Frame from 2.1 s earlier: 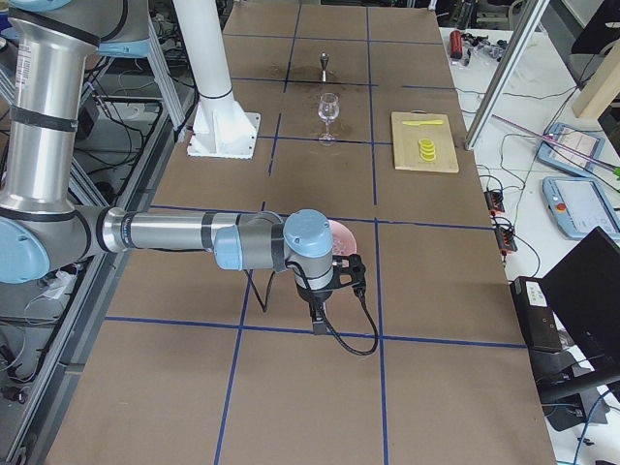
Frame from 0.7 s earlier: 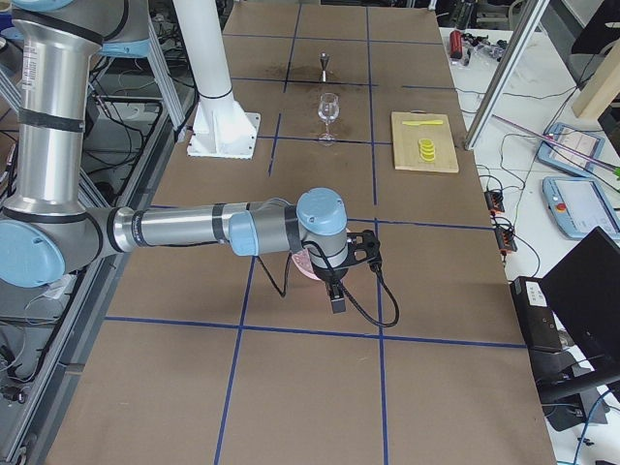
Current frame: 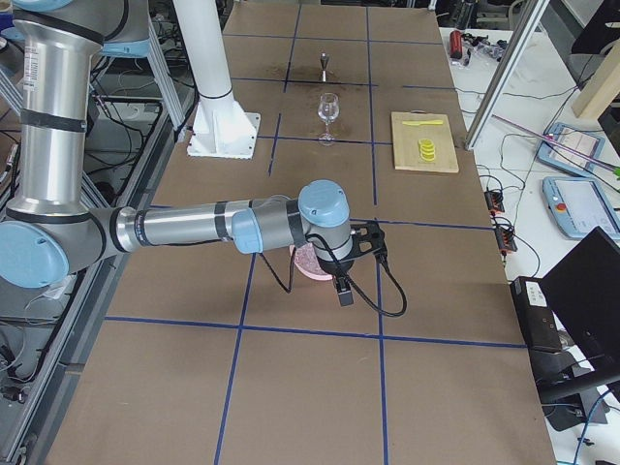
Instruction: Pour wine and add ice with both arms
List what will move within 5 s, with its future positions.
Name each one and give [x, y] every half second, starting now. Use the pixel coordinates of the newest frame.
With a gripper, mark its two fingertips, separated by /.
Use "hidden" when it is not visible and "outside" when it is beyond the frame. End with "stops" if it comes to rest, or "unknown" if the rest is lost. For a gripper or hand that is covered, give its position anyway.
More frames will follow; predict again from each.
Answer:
robot's left gripper: outside [366, 4]/[357, 11] [358, 30]/[351, 37] [342, 47]/[337, 55] [333, 54]/[329, 64] [328, 60]/[324, 70] [325, 65]/[322, 74] stops

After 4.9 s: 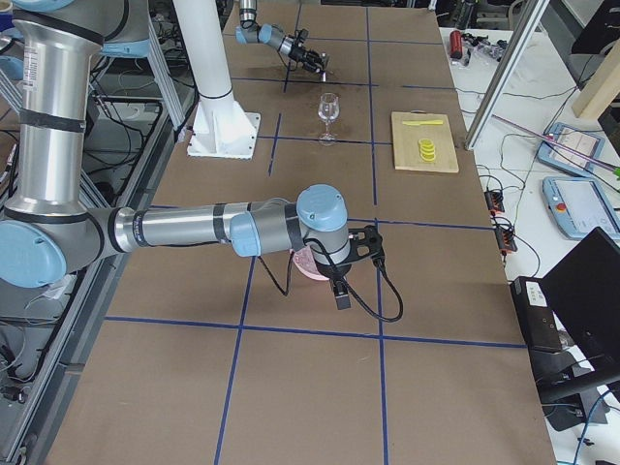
robot's left gripper: [325, 69]/[323, 76] [326, 71]/[324, 74] [326, 71]/[325, 73] [327, 65]/[325, 67] [323, 59]/[321, 62] [321, 68]/[317, 71] [326, 79]/[321, 81] [328, 85]/[323, 87] stops
robot's right gripper: [336, 271]/[343, 304] [336, 271]/[343, 304] [336, 271]/[343, 304] [336, 271]/[343, 304] [335, 272]/[343, 304] [335, 272]/[343, 305] [334, 274]/[341, 307] [332, 276]/[339, 309] [332, 277]/[339, 310] [330, 278]/[337, 311] [328, 279]/[334, 312]

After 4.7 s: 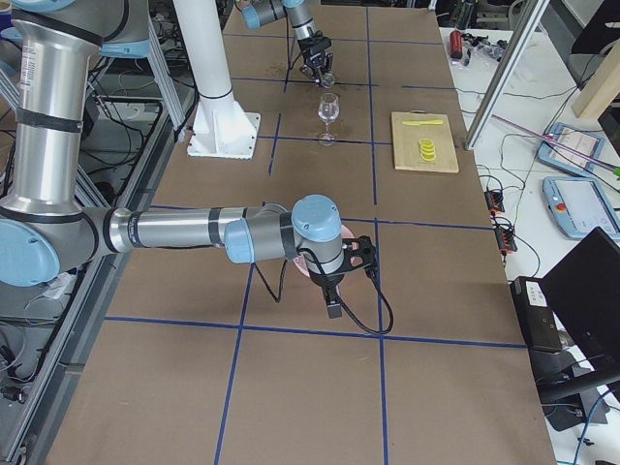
steel jigger: [325, 78] [324, 78] [323, 78] [322, 78] [322, 79] [322, 80] [323, 80] [324, 79] [324, 79] [328, 70] [335, 53]
robot's left gripper: [326, 88]/[322, 90] [325, 86]/[321, 89] [324, 84]/[320, 87] [324, 87]/[320, 90] [322, 86]/[318, 89] [322, 85]/[317, 88] [323, 82]/[318, 85] [323, 81]/[318, 84] [323, 81]/[318, 84] [326, 77]/[321, 80] [333, 61]/[329, 64]

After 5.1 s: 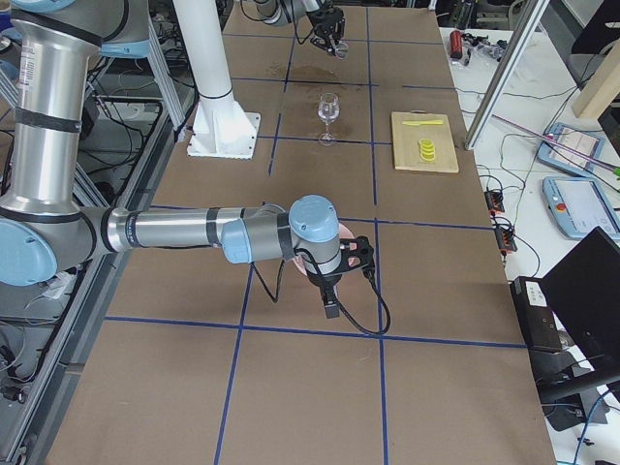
steel jigger: [337, 48] [343, 45] [347, 43] [348, 43] [350, 44] [342, 52] [333, 61] [326, 68] stops
robot's left gripper: [339, 56]/[335, 59] [352, 50]/[348, 53] [349, 51]/[345, 54] [354, 48]/[352, 51] [352, 49]/[350, 52] [339, 62]/[338, 64] [331, 70]/[329, 73] [328, 73]/[327, 75] [327, 73]/[326, 76] [328, 71]/[325, 76] [330, 63]/[323, 73]

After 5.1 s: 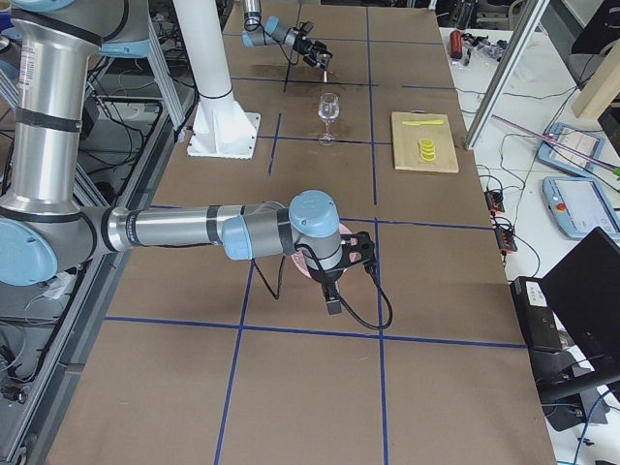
robot's left gripper: [331, 61]/[324, 71] [333, 53]/[327, 63] [336, 44]/[328, 54] [352, 31]/[344, 44] [376, 15]/[367, 31] outside/[382, 14] outside/[376, 6] outside outside stops
robot's right gripper: [329, 275]/[335, 308] [329, 275]/[335, 308] [329, 275]/[336, 308] [330, 274]/[336, 307] [330, 274]/[337, 307] [329, 275]/[336, 308] [328, 276]/[335, 309] [329, 276]/[336, 309] [331, 274]/[337, 307] [337, 254]/[341, 286] [337, 231]/[340, 259]

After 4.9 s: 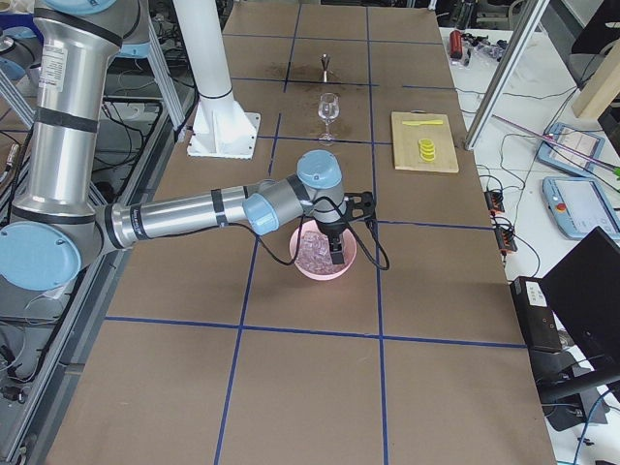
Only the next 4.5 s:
clear ice cube: [320, 256] [320, 256] [320, 256] [320, 256] [320, 256] [321, 251] [330, 219] [340, 183] [338, 146] [333, 109]
robot's right gripper: [338, 233]/[340, 263] [333, 231]/[334, 257] [327, 238]/[327, 251] [325, 241]/[325, 254] [324, 246]/[323, 258] [324, 247]/[324, 254] [329, 221]/[329, 227] [341, 179]/[342, 185] [340, 131]/[340, 136] [333, 104]/[334, 109]

